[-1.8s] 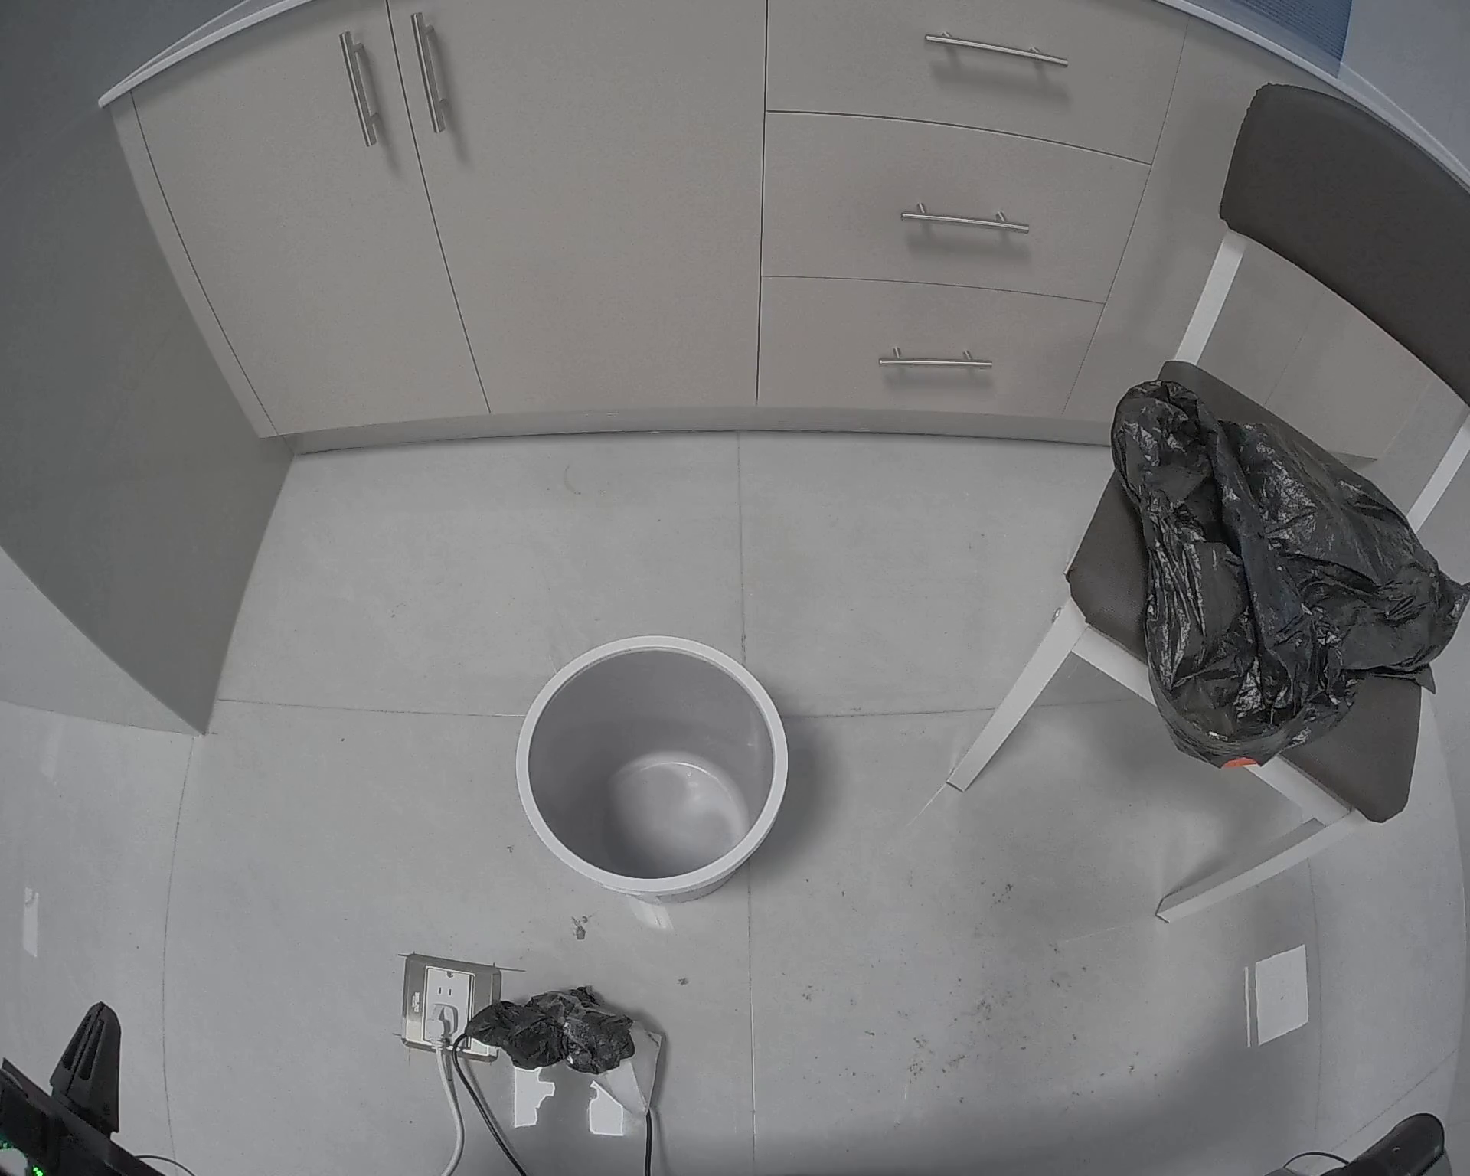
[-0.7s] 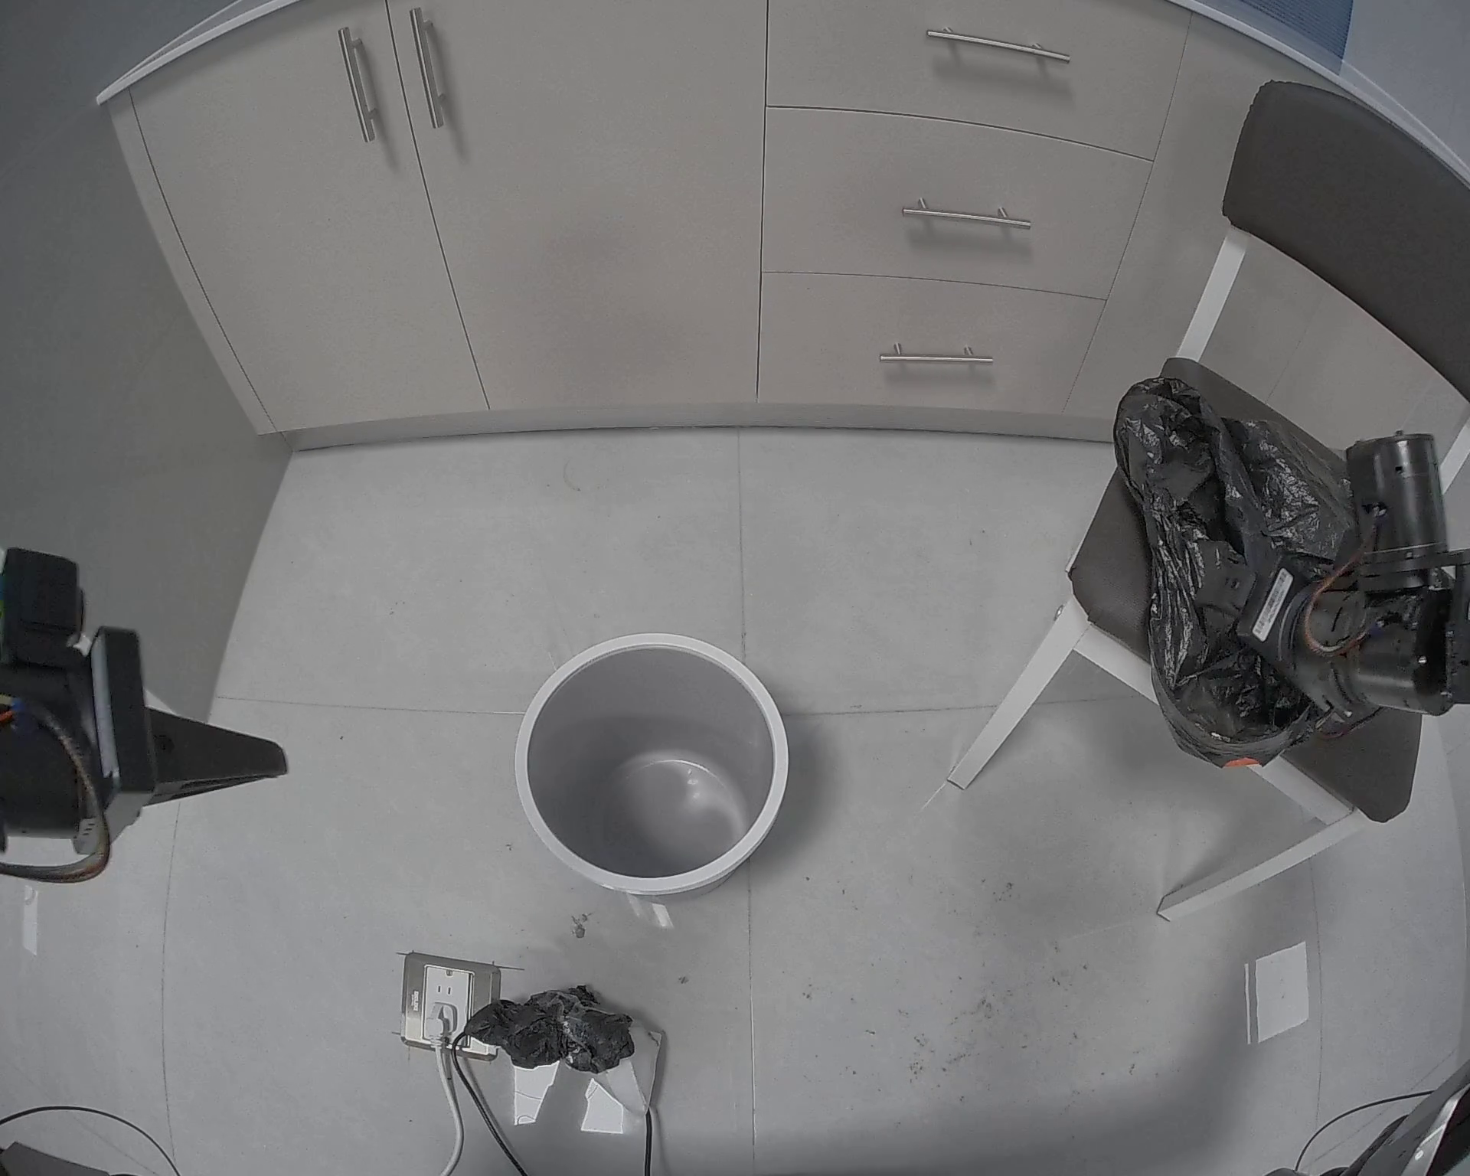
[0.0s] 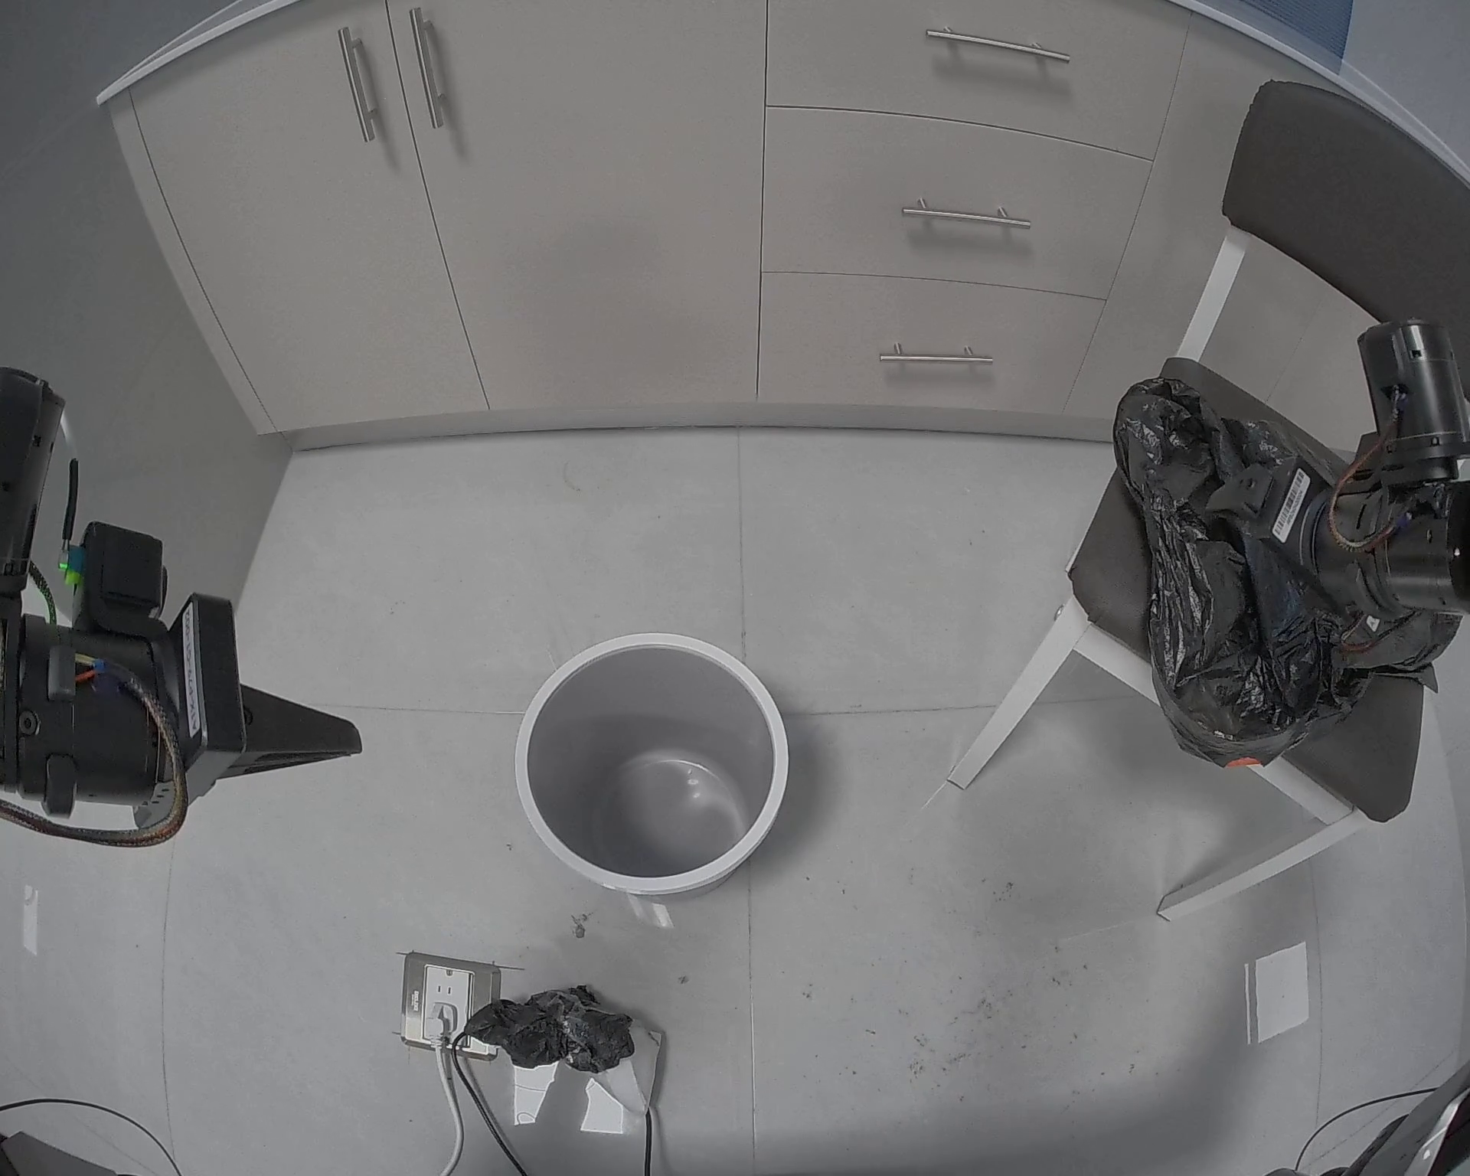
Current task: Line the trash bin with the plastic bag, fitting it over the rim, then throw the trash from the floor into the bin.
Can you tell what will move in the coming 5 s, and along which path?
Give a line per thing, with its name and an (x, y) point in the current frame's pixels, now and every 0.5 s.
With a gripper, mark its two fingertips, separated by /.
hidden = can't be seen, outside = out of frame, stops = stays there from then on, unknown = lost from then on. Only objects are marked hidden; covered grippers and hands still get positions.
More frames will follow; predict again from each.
black plastic bin liner: (1270, 574) (1270, 574) (1270, 574) (1267, 573) (1241, 561) (1216, 549) (1153, 578) (1081, 618) (1071, 640) (1102, 650) (1115, 638)
robot's left gripper: (349, 741)/(353, 738) (358, 739)/(362, 736) (369, 747)/(373, 743) (382, 736)/(386, 733) (379, 733)/(384, 729) (390, 715)/(394, 711) (448, 681)/(452, 677) (576, 642)/(579, 638) (628, 643)/(631, 638) (633, 681)/(691, 541) (697, 726)/(764, 599)
robot's right gripper: (1218, 502)/(1311, 585) (1281, 592)/(1370, 649) (1242, 633)/(1328, 685) (1228, 654)/(1313, 702) (1259, 661)/(1263, 663) (1205, 611)/(1208, 614) (1127, 485)/(1127, 488) (1098, 450)/(1096, 455) (1219, 402)/(1213, 409) (1289, 376)/(1280, 383) (1337, 301)/(1327, 308)

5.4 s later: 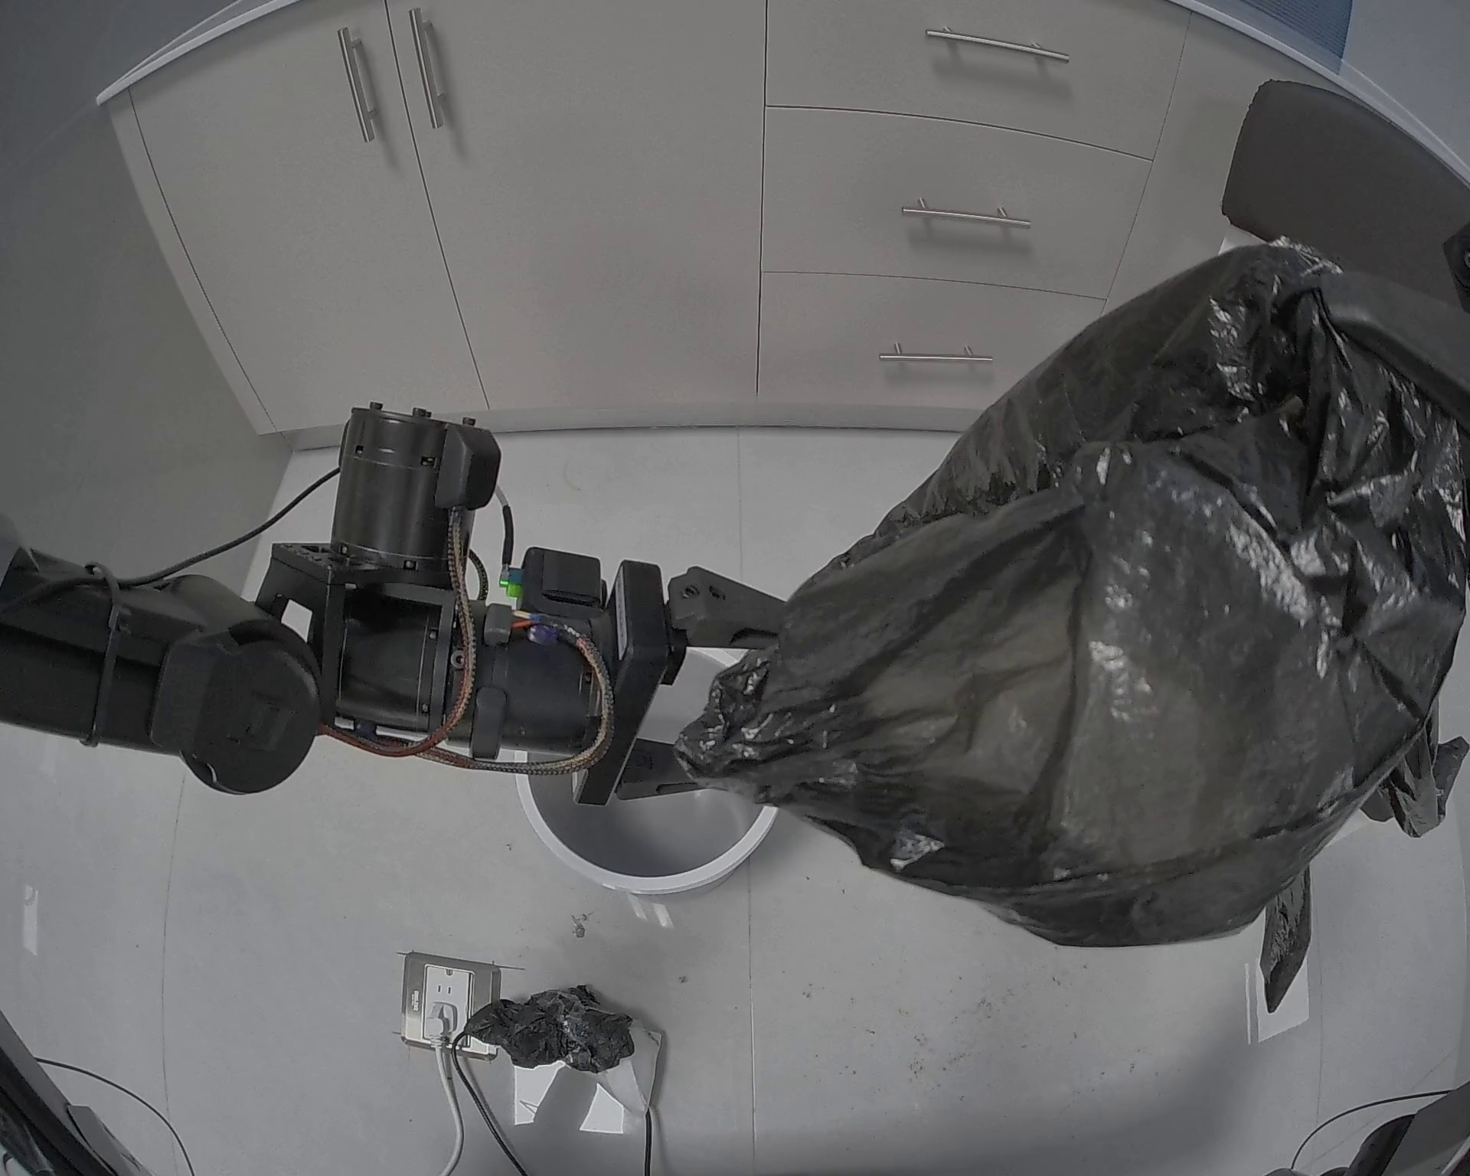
black plastic bin liner: (1116, 616) (1128, 621) (1101, 616) (969, 600) (784, 581) (626, 590) (529, 630) (519, 625) (556, 637) (611, 689) (638, 732)
robot's left gripper: (757, 764)/(837, 641) (799, 793)/(885, 679) (816, 723)/(820, 718) (644, 560)/(646, 553) (578, 539)/(579, 532) (483, 505)/(483, 498) (429, 552)/(429, 545) (436, 553)/(436, 547) (466, 574)/(467, 569) (528, 656)/(530, 653) (562, 704)/(564, 701)
robot's right gripper: (1340, 285)/(1330, 293) (1375, 269)/(1364, 277) (1391, 278)/(1380, 286) (1233, 307)/(1225, 313) (946, 362)/(949, 364) (654, 391)/(661, 391) (579, 480)/(586, 480) (566, 493)/(572, 493) (608, 489)/(614, 489) (689, 634)/(694, 634) (713, 672)/(718, 672)

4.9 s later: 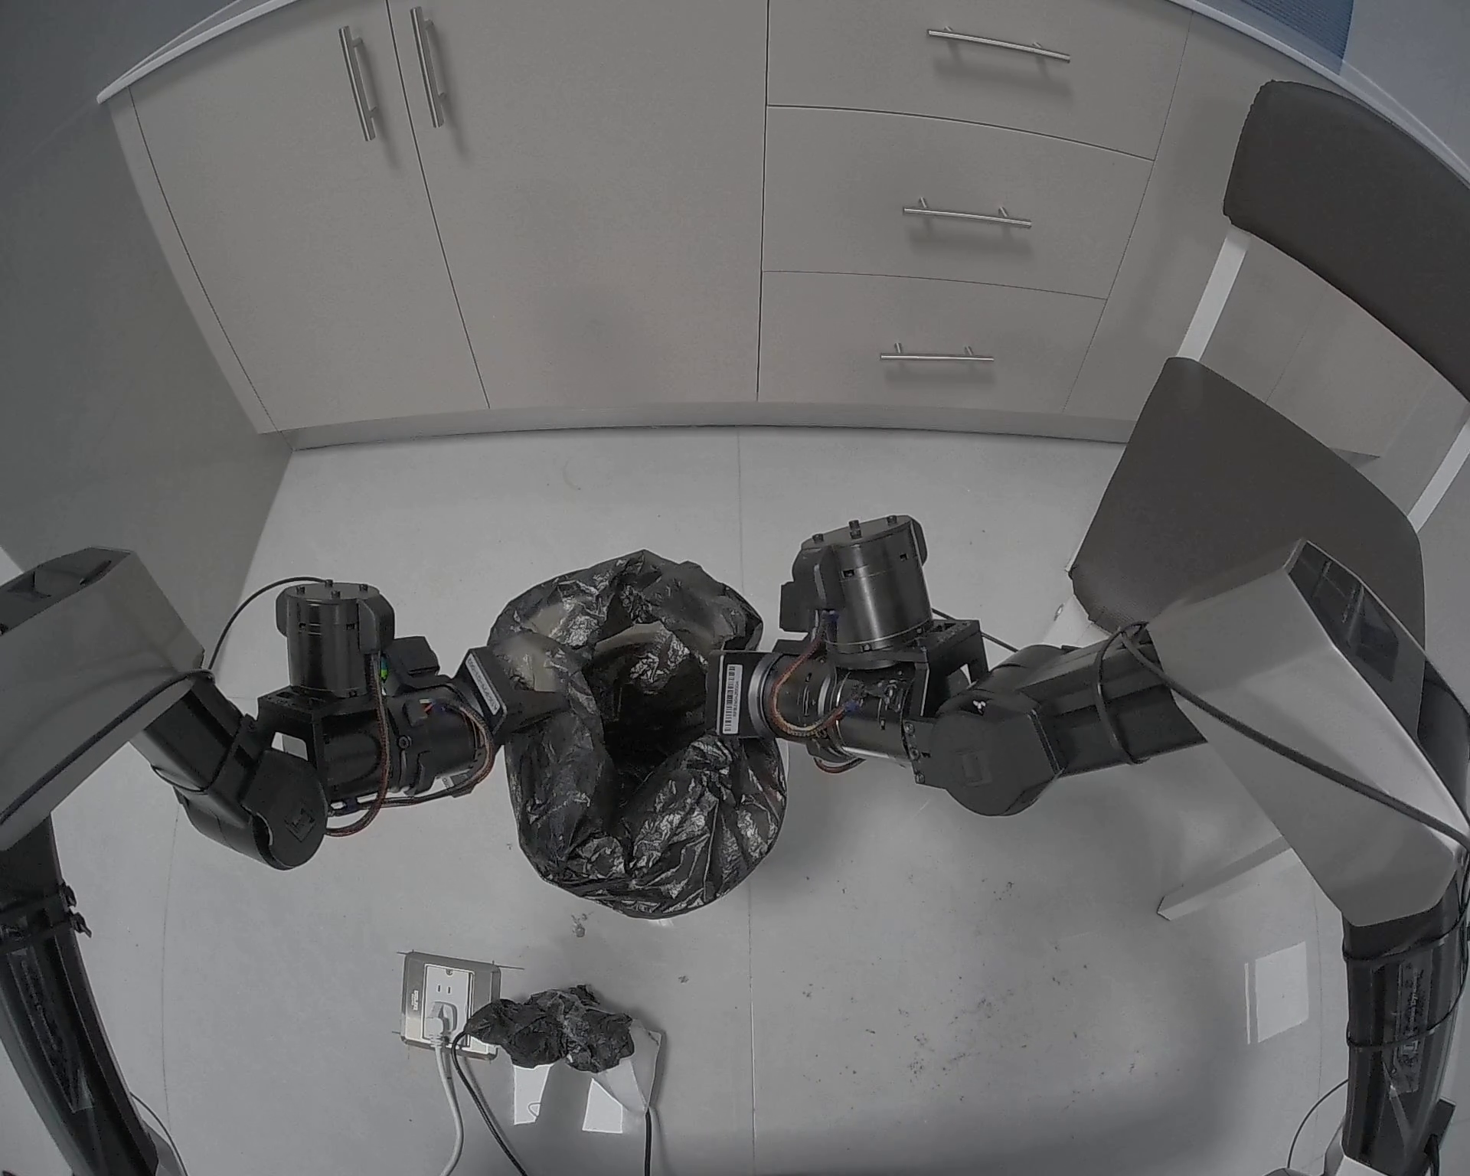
black plastic bin liner: (639, 733) (636, 728) (637, 734) (638, 741) (636, 743) (632, 745) (630, 747) (641, 748) (668, 744) (661, 744) (656, 747)
white round trash bin: (652, 767) (652, 767) (652, 767) (652, 767) (652, 767) (652, 767) (652, 767) (659, 767) (684, 765) (677, 764) (668, 763)
robot's left gripper: (563, 703)/(565, 700) (547, 712)/(550, 709) (525, 725)/(528, 723) (529, 746)/(532, 745) (511, 736)/(514, 735) (499, 754)/(503, 753) (499, 760)/(502, 759) (474, 772)/(537, 752) (464, 773)/(553, 744) (447, 756)/(538, 724) (472, 759)/(564, 730)
robot's right gripper: (711, 675)/(715, 675) (720, 666)/(725, 666) (744, 670)/(748, 670) (751, 675)/(756, 675) (751, 682)/(755, 682) (750, 694)/(754, 693) (759, 694)/(763, 693) (759, 693)/(763, 693) (762, 690)/(766, 689) (754, 684)/(759, 684) (766, 687)/(770, 687)

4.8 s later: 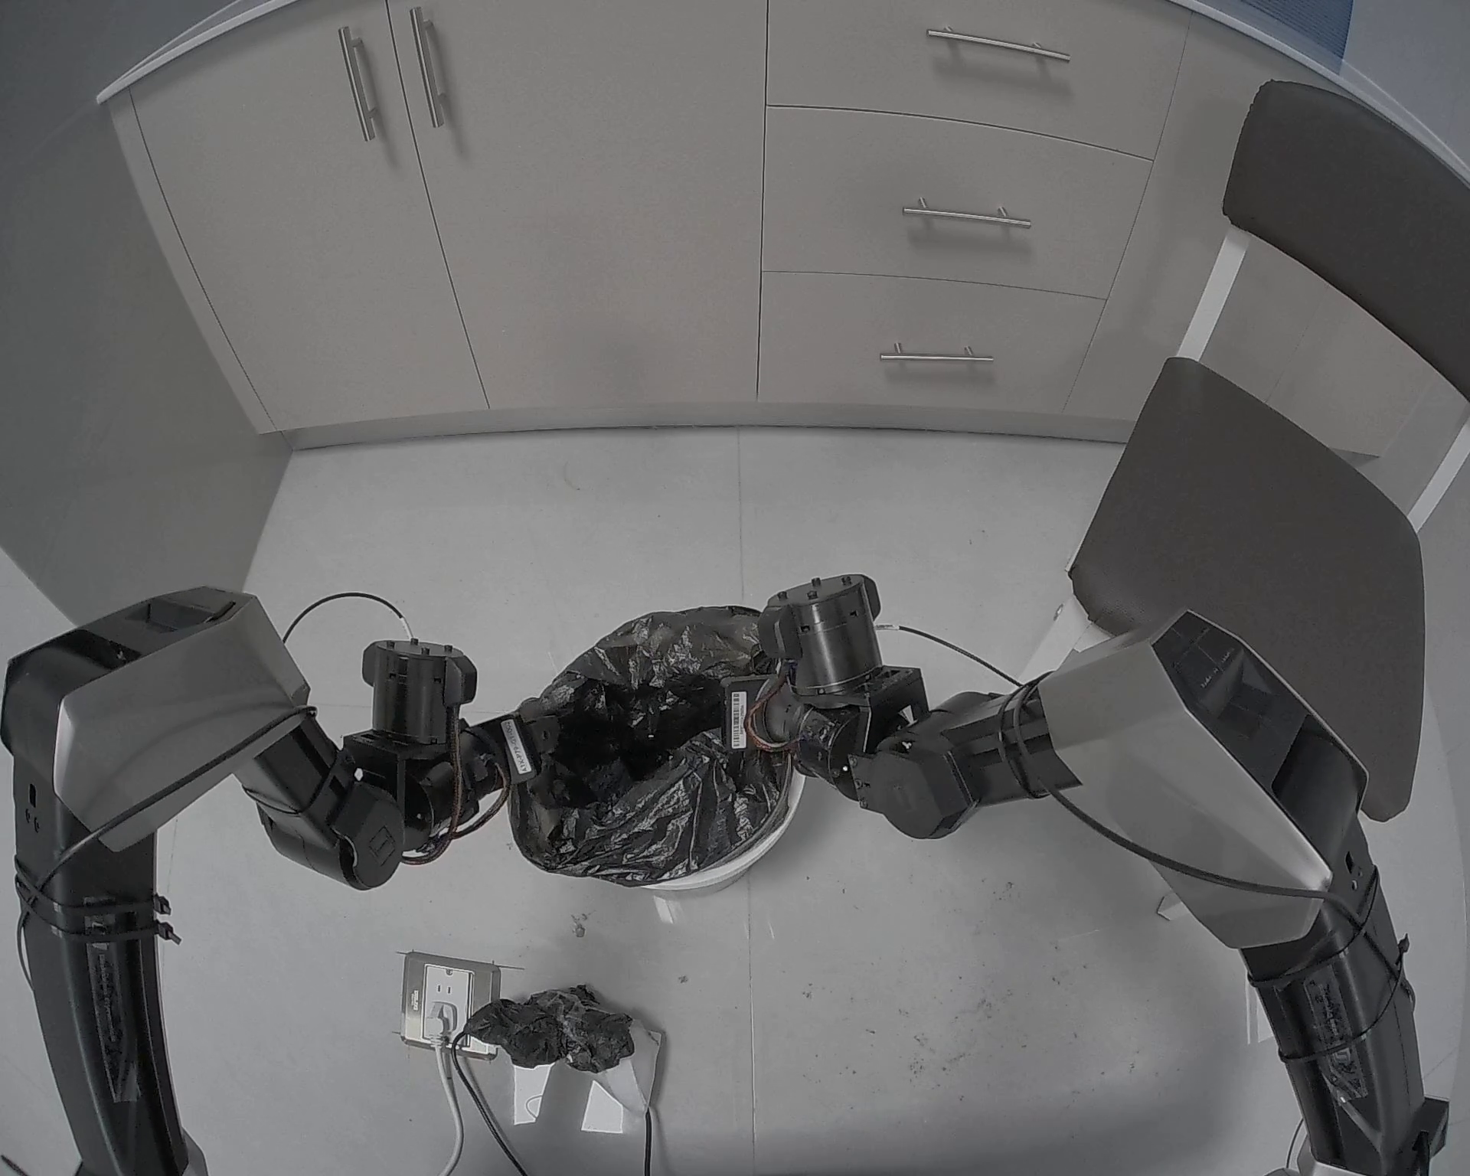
black plastic bin liner: (655, 747) (659, 747) (664, 765) (656, 775) (651, 780) (648, 784) (648, 787) (661, 768) stops
robot's left gripper: (460, 753)/(552, 723) (484, 773)/(576, 746) stops
robot's right gripper: (757, 682)/(762, 681) (781, 688)/(786, 688) (794, 762)/(799, 762) (775, 789)/(780, 788) (759, 816)/(763, 815) (731, 823)/(736, 822) (701, 839)/(706, 838) (776, 785)/(781, 785) (791, 781)/(796, 779) (813, 769)/(818, 768) (756, 766)/(867, 745)

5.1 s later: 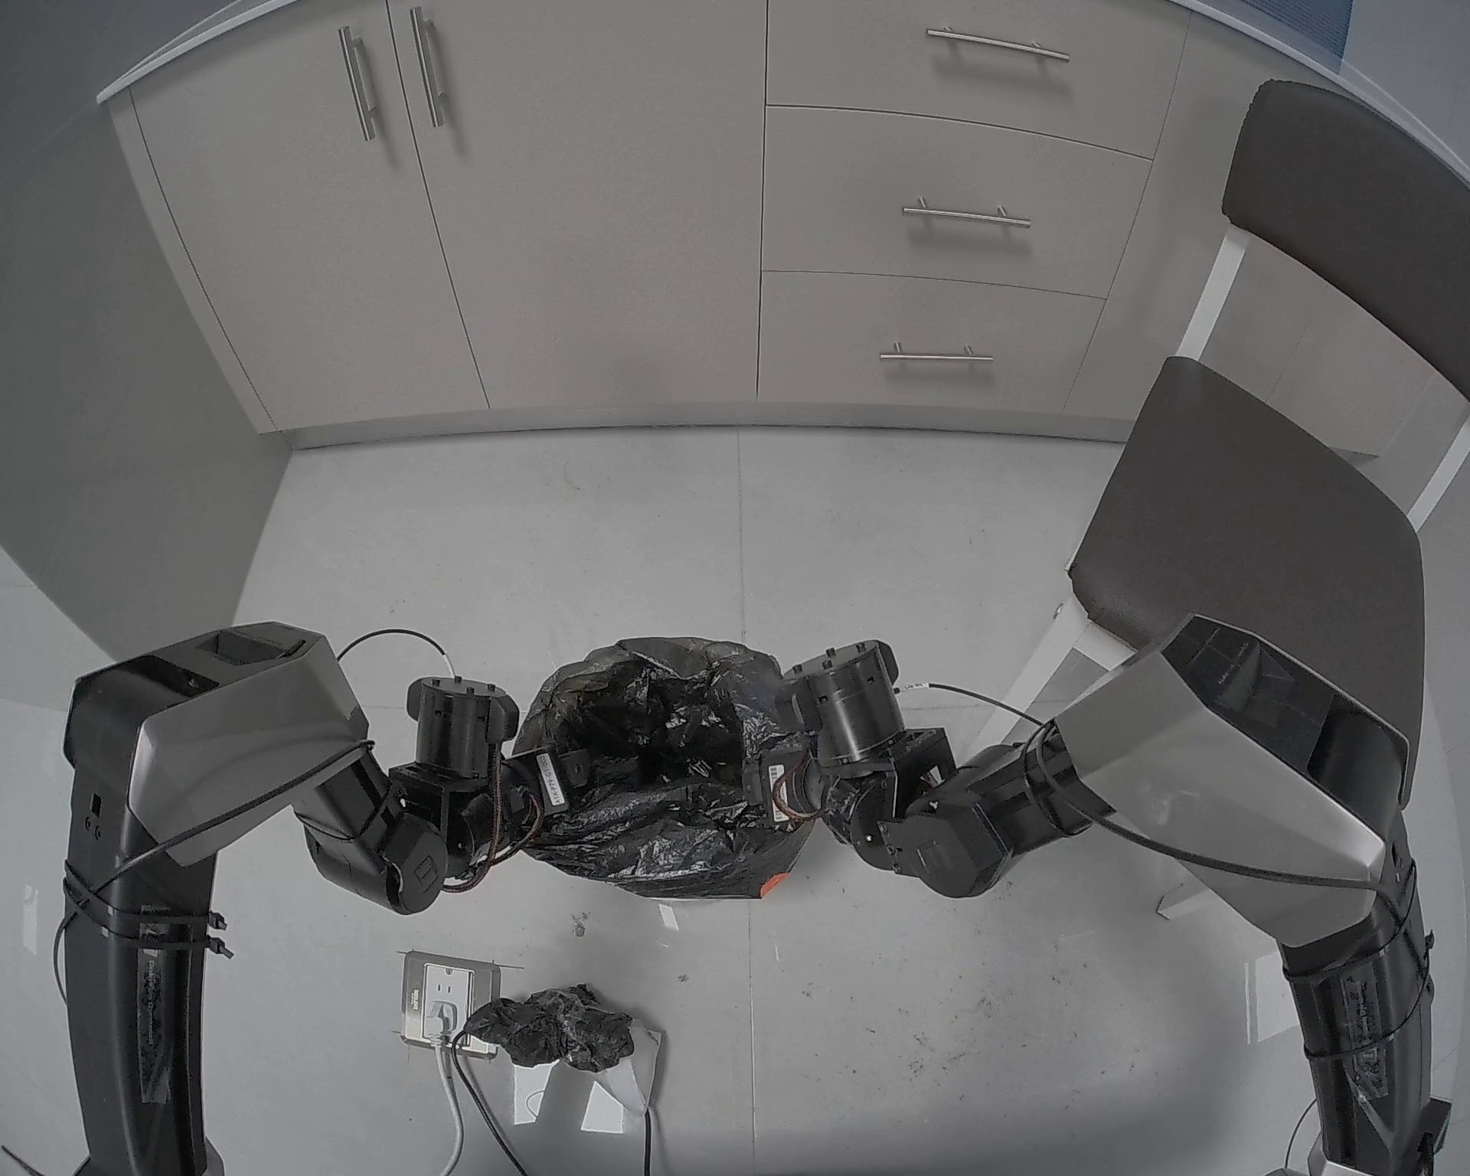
robot's right gripper: (753, 757)/(864, 737) (757, 764)/(867, 744) (661, 800)/(780, 767) (629, 845)/(742, 809) (607, 893)/(711, 847) (613, 949)/(713, 896) (602, 961)/(704, 905) (615, 984)/(714, 927) (640, 968)/(741, 921) (624, 937)/(735, 891) (641, 933)/(747, 892)

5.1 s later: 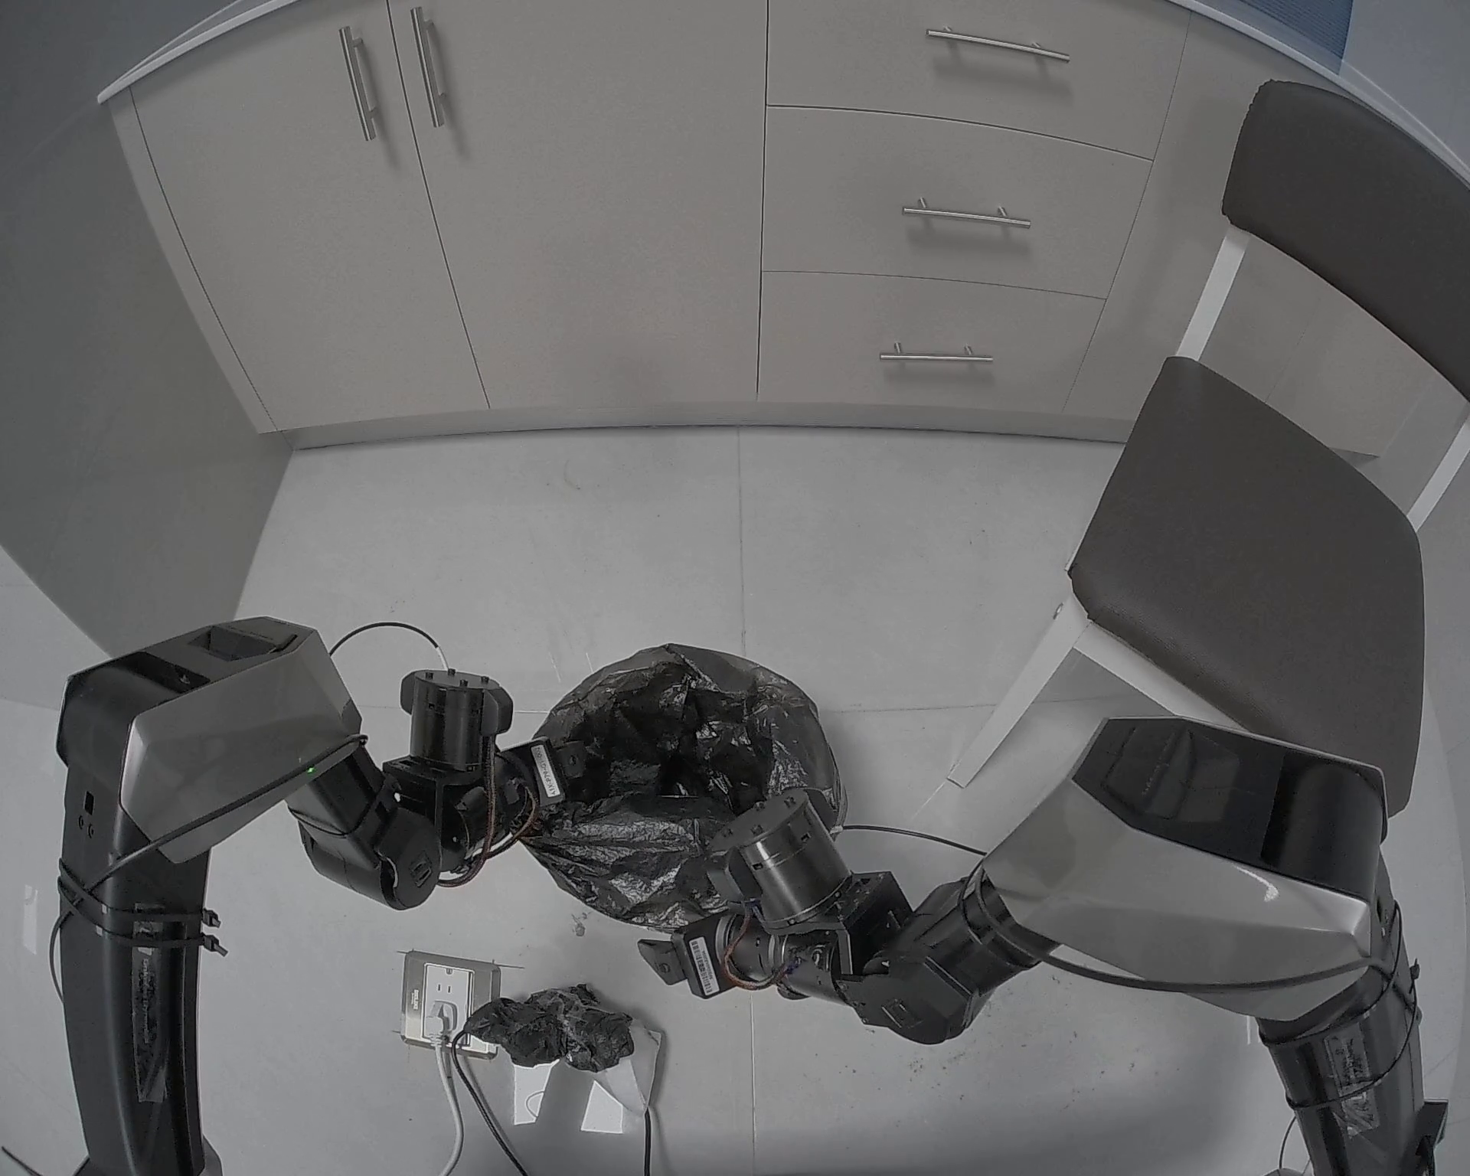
robot's left gripper: (488, 773)/(579, 746) (489, 774)/(580, 746) (489, 774)/(580, 747) (489, 775)/(580, 748) (490, 772)/(582, 745) (491, 770)/(583, 743) (499, 782)/(592, 760) (500, 796)/(591, 777) (488, 802)/(580, 785) (467, 761)/(565, 741) (444, 790)/(548, 790)
robot's right gripper: (645, 939)/(750, 898) (649, 942)/(752, 902) (657, 937)/(757, 900) (661, 944)/(764, 907) (642, 830)/(761, 801) (710, 745)/(820, 723) (754, 747)/(857, 726) (776, 745)/(876, 727) (776, 739)/(877, 722) (758, 727)/(862, 709) (733, 746)/(841, 720)

